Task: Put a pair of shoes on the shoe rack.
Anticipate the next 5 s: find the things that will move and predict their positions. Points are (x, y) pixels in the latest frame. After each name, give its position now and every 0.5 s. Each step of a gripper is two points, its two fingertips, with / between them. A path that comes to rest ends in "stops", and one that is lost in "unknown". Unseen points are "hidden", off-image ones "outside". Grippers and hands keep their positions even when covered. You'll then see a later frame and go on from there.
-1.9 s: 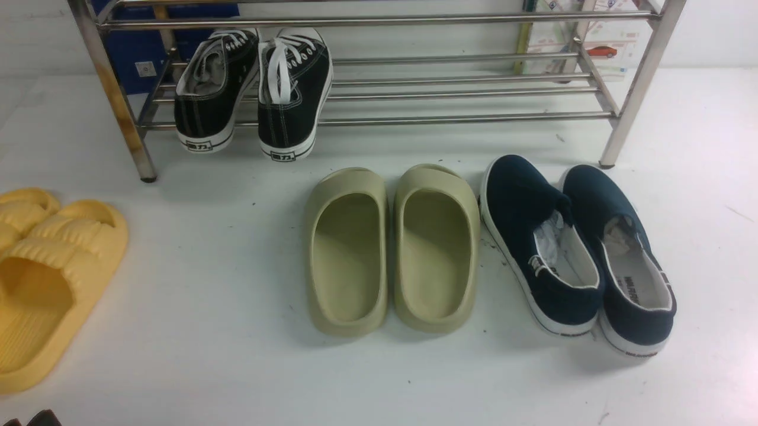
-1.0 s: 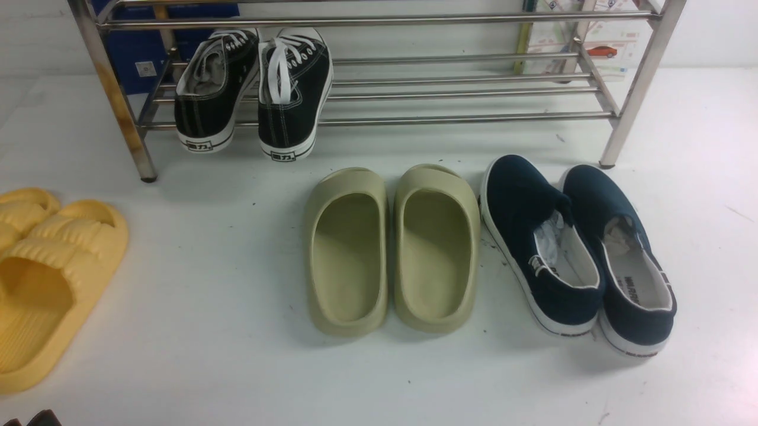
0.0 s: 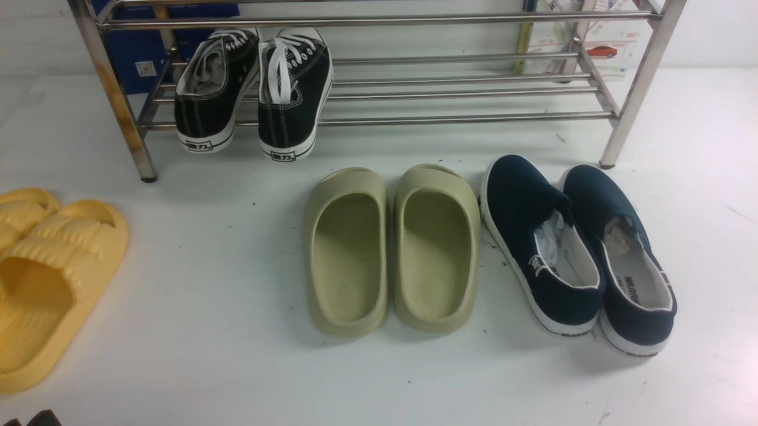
navy slip-on shoe: (541, 244) (541, 244) (541, 244) (541, 244) (541, 244) (541, 244) (544, 234) (555, 186) (525, 153) (497, 138) (507, 116)
robot's right gripper: outside outside outside (709, 288)/(710, 288) (620, 278)/(622, 277) (543, 292)/(583, 272) (543, 305)/(552, 300) (540, 228)/(545, 227) (509, 190)/(513, 189) (483, 176)/(487, 174) (490, 152)/(494, 150)

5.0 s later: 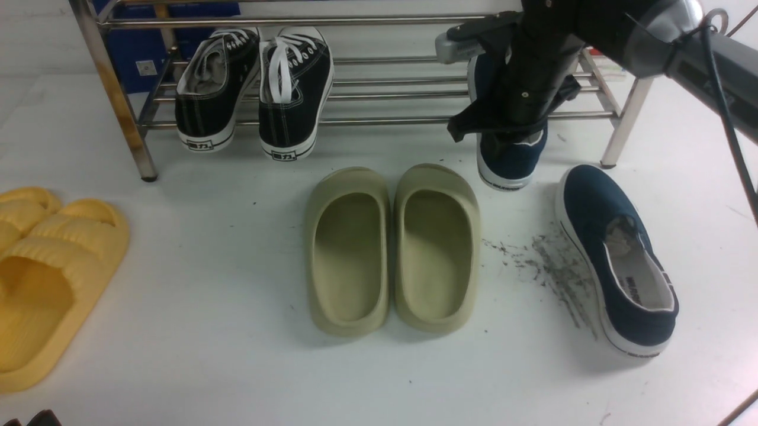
navy slip-on shoe: (507, 116) (500, 110) (494, 103) (502, 92) (506, 93) (507, 96) (507, 96) (505, 96) (502, 97) (502, 97) (503, 87)
robot's right gripper: (490, 152)/(494, 150) (473, 153)/(477, 151) (467, 140)/(471, 139) (479, 118)/(484, 116) (476, 107)/(500, 97) (494, 104)/(519, 93) (507, 141)/(508, 141) (530, 148)/(531, 148) (548, 125)/(549, 125) (491, 150)/(491, 150) (528, 140)/(529, 139)

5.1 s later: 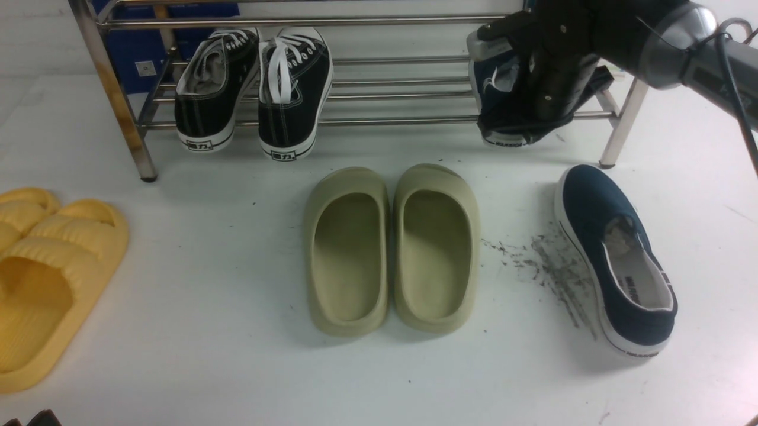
navy slip-on shoe: (618, 259) (618, 259) (618, 259) (618, 259) (618, 259) (618, 259) (618, 257) (618, 215) (612, 129) (599, 113) (585, 103)
robot's right gripper: (527, 138)/(528, 137) (539, 118)/(541, 118) (574, 111)/(576, 110) (678, 228)/(680, 227) (675, 282)/(682, 280) (621, 287)/(668, 268) (598, 319)/(631, 307) (629, 271)/(633, 270) (602, 189)/(605, 188) (585, 169)/(588, 169) (564, 140)/(568, 139)

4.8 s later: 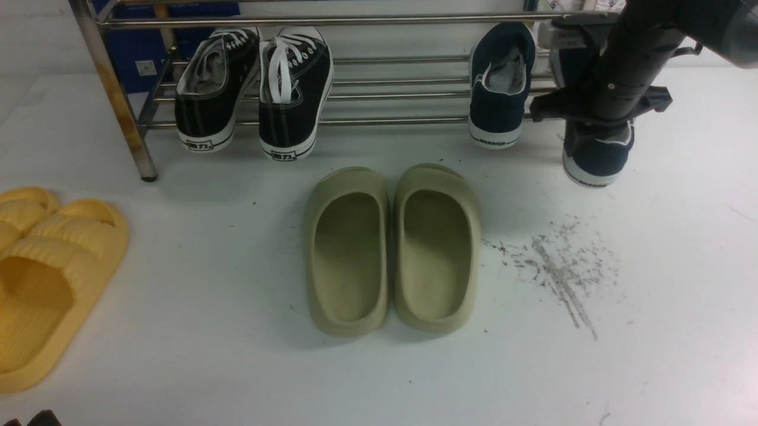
navy slip-on shoe: (591, 104) (576, 101) (561, 98) (565, 89) (572, 85) (576, 88) (571, 89) (570, 89) (572, 88) (573, 83) (573, 77)
robot's right gripper: (569, 150)/(572, 150) (545, 138)/(548, 138) (528, 132)/(531, 132) (536, 138)/(539, 138) (541, 117)/(544, 117) (550, 121)/(561, 120) (542, 105)/(579, 102) (583, 105)/(591, 104) (568, 180)/(568, 180) (595, 139)/(595, 139) (581, 132)/(582, 132)

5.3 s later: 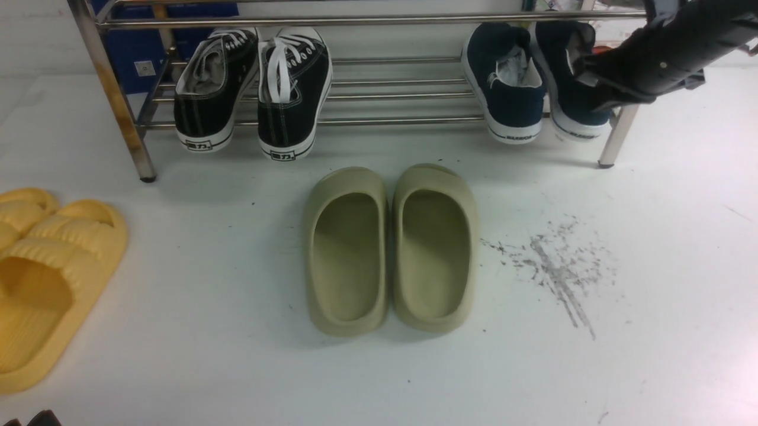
robot's right gripper: (590, 110)/(591, 110) (598, 121)/(620, 121) (754, 111)/(755, 111) outside outside outside outside outside stops

